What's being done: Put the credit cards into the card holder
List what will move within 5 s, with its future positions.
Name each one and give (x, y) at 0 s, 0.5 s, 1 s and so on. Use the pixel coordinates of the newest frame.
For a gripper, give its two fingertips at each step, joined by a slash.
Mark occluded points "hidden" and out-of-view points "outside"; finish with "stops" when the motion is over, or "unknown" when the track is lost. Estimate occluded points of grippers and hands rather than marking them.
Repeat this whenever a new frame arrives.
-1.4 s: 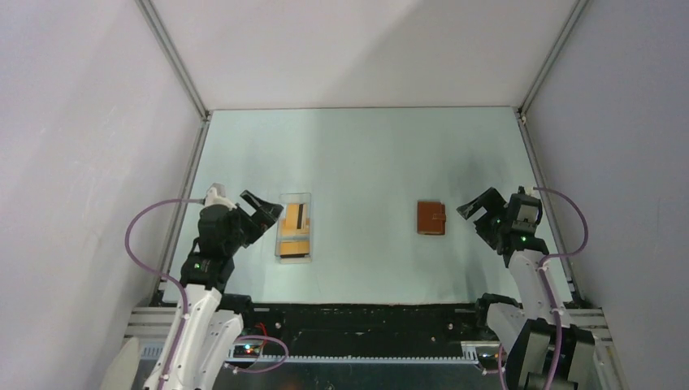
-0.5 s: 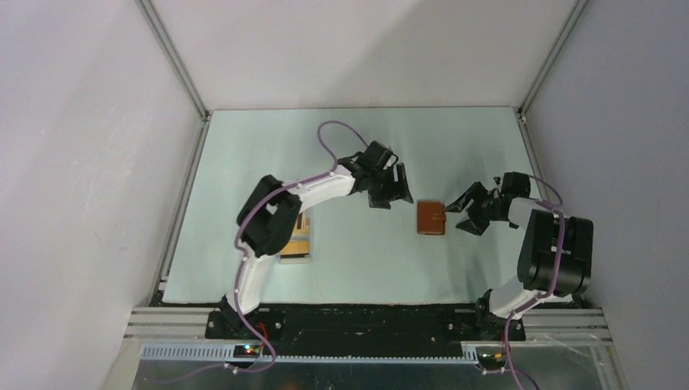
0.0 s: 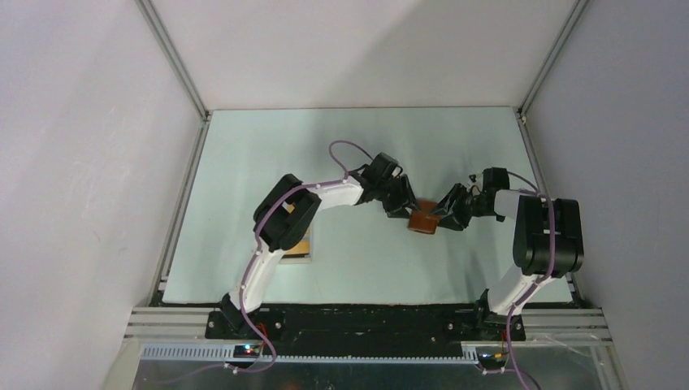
brown leather card holder: (425, 217) (419, 211) (412, 206) (403, 206) (390, 213) (373, 214) (352, 203) (354, 203) (355, 203) (386, 206) (392, 216)
robot's left gripper: (411, 217)/(422, 211) (406, 216)/(413, 212) (381, 232)/(394, 225) (361, 197)/(376, 198) (381, 201)/(386, 204) (369, 205)/(369, 205) (356, 205)/(356, 205) (361, 210)/(361, 210) (362, 209)/(363, 213) (347, 198)/(375, 224) (364, 206)/(379, 206)
robot's right gripper: (428, 213)/(435, 222) (417, 208)/(419, 210) (412, 214)/(414, 215) (407, 212)/(408, 212) (397, 218)/(397, 217) (411, 192)/(417, 196) (395, 193)/(402, 210) (373, 186)/(376, 206) (364, 200)/(364, 200) (392, 202)/(392, 202) (406, 214)/(406, 214)

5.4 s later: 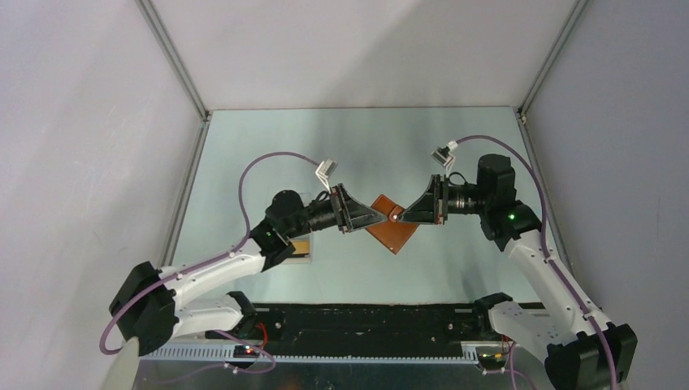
brown leather card holder: (392, 224) (387, 228) (382, 233) (379, 235) (377, 235) (376, 238) (374, 242) (372, 243) (371, 244) (373, 241) (371, 236)
robot's left gripper: (384, 216)/(386, 216) (382, 220)/(382, 220) (378, 227)/(378, 227) (377, 230)/(377, 230) (375, 228)/(375, 228) (373, 230)/(373, 230) (368, 234)/(368, 234) (371, 237)/(371, 237) (370, 237)/(370, 237) (370, 234)/(370, 234) (365, 226)/(365, 226)
robot's right gripper: (398, 218)/(398, 218) (397, 216)/(410, 213) (384, 239)/(402, 222) (381, 232)/(394, 221) (381, 224)/(388, 218) (405, 209)/(411, 205) (412, 203)/(434, 196) (380, 240)/(401, 220) (385, 228)/(390, 224) (393, 218)/(393, 218) (385, 220)/(399, 212)

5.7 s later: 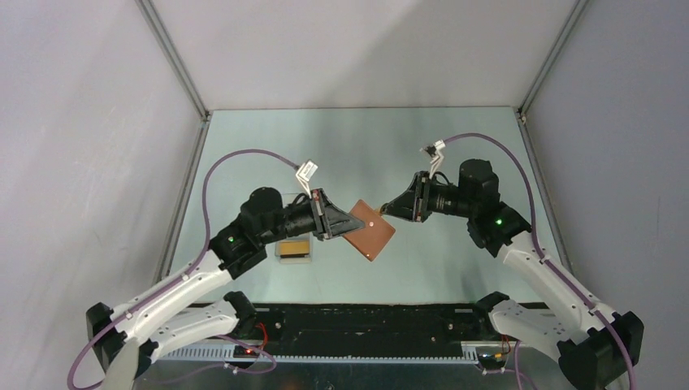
brown leather card holder: (367, 229) (376, 224) (373, 237) (376, 252) (384, 253) (391, 253) (389, 245) (389, 233) (391, 218) (387, 215) (385, 214)
robot's left gripper: (364, 223)/(364, 223) (353, 221)/(367, 224) (330, 201)/(349, 221) (349, 207)/(360, 241) (372, 214)/(373, 248) (383, 234)/(383, 234) (377, 224)/(377, 224) (376, 213)/(376, 213) (354, 197)/(368, 220) (367, 193)/(380, 212) (378, 195)/(378, 195)
robot's right gripper: (381, 209)/(383, 208) (388, 205)/(388, 205) (392, 215)/(392, 215) (395, 229)/(395, 229) (396, 232)/(396, 232) (397, 229)/(396, 228) (407, 232)/(410, 215) (390, 238)/(390, 233) (391, 221)/(391, 221) (386, 221)/(386, 221) (389, 230)/(391, 224)

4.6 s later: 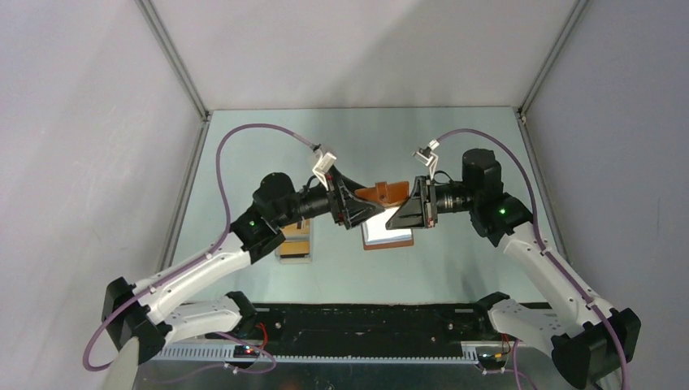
brown leather card holder: (385, 215) (384, 213) (383, 211) (382, 209) (388, 196) (394, 183) (394, 182) (388, 190) (393, 199) (394, 205) (394, 207)
robot's left gripper: (374, 191)/(383, 205) (377, 194)/(377, 194) (381, 203)/(381, 203) (377, 195)/(383, 209) (369, 208)/(374, 216) (381, 214)/(383, 222) (384, 212)/(384, 212) (377, 208)/(377, 208) (383, 219)/(383, 219) (387, 226)/(387, 226) (387, 228)/(387, 228)
robot's right gripper: (386, 225)/(386, 225) (395, 223)/(399, 213) (388, 211)/(391, 207) (383, 211)/(383, 211) (390, 190)/(390, 190) (394, 182)/(394, 182) (395, 182)/(395, 182) (405, 192)/(420, 193) (389, 223)/(406, 211) (386, 217)/(408, 205) (389, 214)/(408, 204)

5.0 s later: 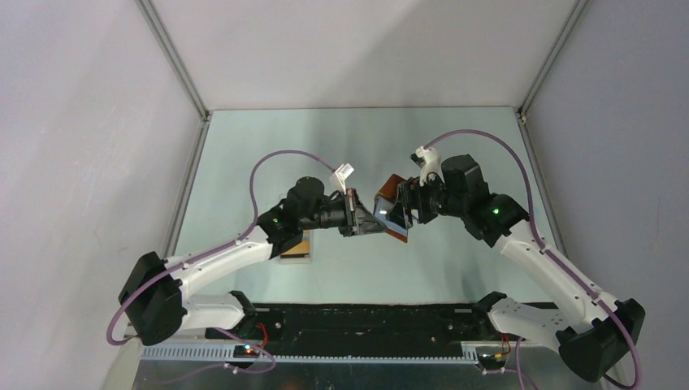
robot's right gripper: (388, 215)/(408, 205) (399, 202)/(423, 194) (408, 191)/(432, 192) (421, 193)/(431, 203) (421, 206)/(429, 209) (406, 231)/(420, 223) (402, 225)/(422, 220) (403, 206)/(422, 207) (404, 189)/(414, 191) (402, 192)/(410, 193) (398, 197)/(399, 197)

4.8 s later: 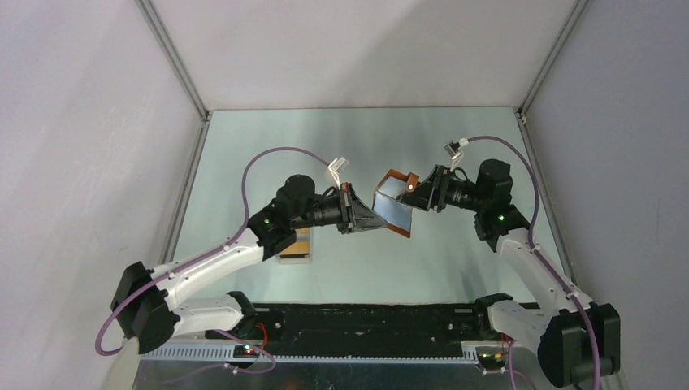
brown leather card holder: (394, 201) (394, 194) (385, 214) (384, 222) (392, 228) (392, 229) (393, 229) (393, 231) (394, 233) stops
robot's left gripper: (387, 223)/(387, 223) (358, 226)/(374, 222) (368, 205)/(370, 205) (379, 227)/(379, 227) (388, 230)/(388, 230) (389, 230)/(389, 230) (389, 230)/(389, 230) (388, 232)/(388, 232) (375, 244)/(375, 244) (359, 253)/(369, 252) (363, 251)/(373, 248)
robot's right gripper: (397, 197)/(403, 196) (400, 199)/(400, 199) (395, 215)/(395, 215) (390, 219)/(390, 219) (391, 218)/(404, 228) (408, 222)/(417, 226) (397, 232)/(397, 232) (402, 223)/(402, 223) (404, 229)/(404, 229) (408, 250)/(408, 250) (404, 252)/(404, 252)

